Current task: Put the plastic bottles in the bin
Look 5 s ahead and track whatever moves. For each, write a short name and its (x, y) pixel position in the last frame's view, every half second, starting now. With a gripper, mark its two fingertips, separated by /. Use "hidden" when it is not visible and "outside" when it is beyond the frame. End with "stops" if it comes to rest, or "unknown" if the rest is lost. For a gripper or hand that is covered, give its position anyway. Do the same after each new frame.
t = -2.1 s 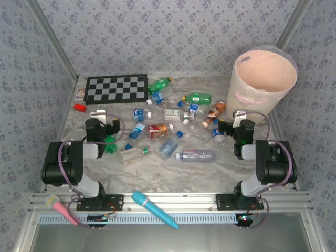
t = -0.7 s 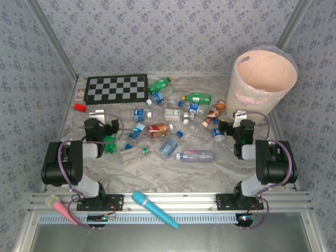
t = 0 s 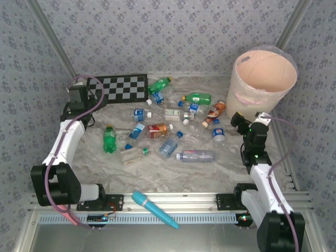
tall clear bottle with white cap: (196, 156) (196, 156) (196, 156) (196, 156) (196, 156) (194, 155) (199, 146) (208, 133) (218, 120) (244, 89) (262, 69)
robot's left gripper: (81, 106)/(99, 98) (96, 111)/(112, 101) (112, 119)/(130, 113) (115, 127)/(134, 123) (120, 128)/(139, 127) (120, 131)/(139, 128) (120, 130)/(138, 129) (120, 129)/(138, 128) (119, 117)/(138, 116) (114, 104)/(134, 102) (113, 103)/(133, 102)
robot's right gripper: (240, 114)/(257, 123) (227, 126)/(243, 135) (205, 129)/(225, 136) (190, 139)/(207, 147) (190, 147)/(201, 160) (189, 147)/(197, 161) (188, 151)/(196, 163) (194, 151)/(201, 159) (206, 121)/(215, 129) (239, 81)/(246, 91) (260, 63)/(263, 73)

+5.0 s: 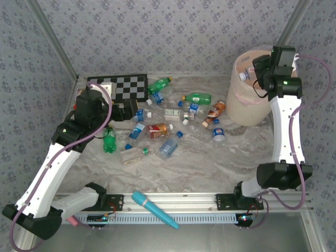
tall clear bottle with white cap: (262, 69) (270, 63) hidden hidden hidden hidden hidden hidden hidden hidden hidden
robot's left gripper: (113, 103)/(133, 102) (111, 101)/(132, 100) (111, 102)/(132, 101) (111, 102)/(132, 101) (116, 112)/(136, 111) (119, 114)/(138, 113) (116, 117)/(135, 116) (113, 121)/(132, 120) stops
robot's right gripper: (259, 63)/(263, 73) (268, 57)/(269, 68) (268, 51)/(270, 71) (264, 48)/(269, 70) (227, 55)/(242, 71) (190, 89)/(209, 99) (174, 119)/(192, 124) (168, 134)/(183, 139) (168, 140)/(181, 145) (174, 143)/(186, 148) (174, 142)/(184, 146)

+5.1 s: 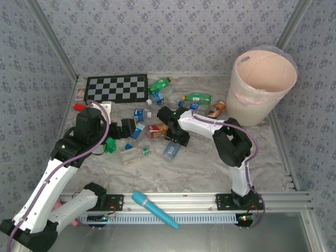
pale blue bottle with blue cap: (173, 148) (174, 139) (205, 112) (237, 85) (269, 76) (274, 72) hidden hidden hidden hidden hidden
robot's left gripper: (113, 122)/(132, 122) (116, 121)/(135, 121) (124, 112)/(142, 111) (131, 105)/(148, 104) (132, 102)/(149, 102) (129, 102)/(146, 102) (128, 102)/(145, 102) (128, 107)/(146, 107) (125, 115)/(143, 112) stops
robot's right gripper: (173, 140)/(183, 144) (174, 130)/(184, 134) (199, 99)/(208, 106) (241, 74)/(248, 84) (278, 66)/(281, 77) (283, 64)/(285, 76) (283, 58)/(287, 80) (273, 56)/(283, 77) (225, 69)/(246, 80) (191, 95)/(212, 92) (185, 121)/(202, 113)

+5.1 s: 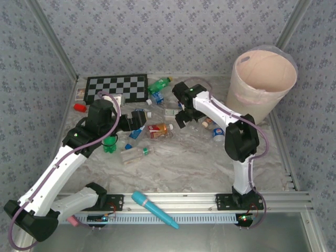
clear unlabelled bottle: (197, 129) (197, 129) (197, 129) (197, 122) (198, 114) (228, 77) (260, 61) (269, 66) (274, 75) hidden hidden
robot's left gripper: (125, 117)/(143, 115) (125, 117)/(143, 116) (125, 118)/(143, 116) (125, 118)/(143, 116) (126, 118)/(144, 116) (128, 117)/(146, 116) (131, 116)/(148, 116) (133, 112)/(150, 113) (133, 112)/(150, 112) (133, 112)/(150, 112) (130, 110)/(147, 110)
robot's right gripper: (185, 125)/(201, 116) (186, 131)/(201, 122) (187, 136)/(200, 128) (186, 137)/(195, 132) (188, 117)/(198, 113) (220, 73)/(230, 76) (261, 49)/(267, 58) (279, 55)/(283, 66) (286, 58)/(290, 71) (276, 56)/(287, 74) (245, 59)/(264, 69)

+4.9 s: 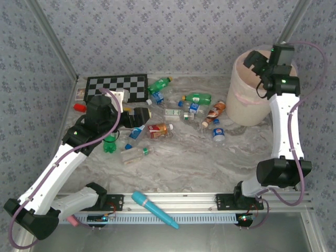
brown coffee bottle: (214, 113) (214, 113) (214, 113) (214, 113) (214, 113) (214, 113) (212, 111) (211, 100) (219, 75) (254, 57) (271, 60)
robot's left gripper: (130, 110)/(147, 111) (129, 111)/(147, 110) (126, 111)/(144, 111) (125, 113)/(143, 112) (123, 113)/(141, 113) (123, 113)/(141, 113) (122, 113)/(141, 113) (121, 113)/(139, 112) (108, 110)/(128, 107) (108, 110)/(129, 107) (112, 103)/(133, 103)
robot's right gripper: (252, 59)/(270, 72) (217, 70)/(239, 74) (205, 103)/(219, 107) (203, 116)/(212, 120) (203, 120)/(210, 124) (203, 123)/(209, 127) (203, 123)/(208, 126) (203, 118)/(208, 121) (206, 94)/(211, 97) (236, 69)/(241, 74) (254, 62)/(256, 68)

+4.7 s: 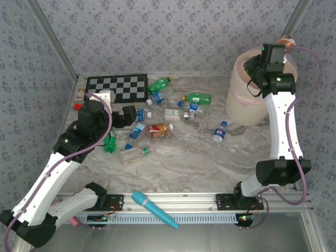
brown coffee bottle: (274, 53) (270, 64) (264, 81) hidden hidden (262, 94) stops
robot's left gripper: (111, 109)/(132, 107) (113, 103)/(134, 103) (112, 102)/(133, 102) (103, 105)/(125, 102) (100, 108)/(121, 104) (103, 110)/(124, 106) (104, 110)/(125, 106) (105, 110)/(126, 107) stops
robot's right gripper: (250, 64)/(254, 70) (253, 63)/(255, 69) (252, 51)/(256, 66) (224, 51)/(238, 67) (190, 69)/(209, 75) (171, 96)/(189, 95) (167, 109)/(183, 108) (168, 115)/(184, 114) (165, 122)/(182, 119) (172, 126)/(187, 123) (175, 127)/(185, 125)

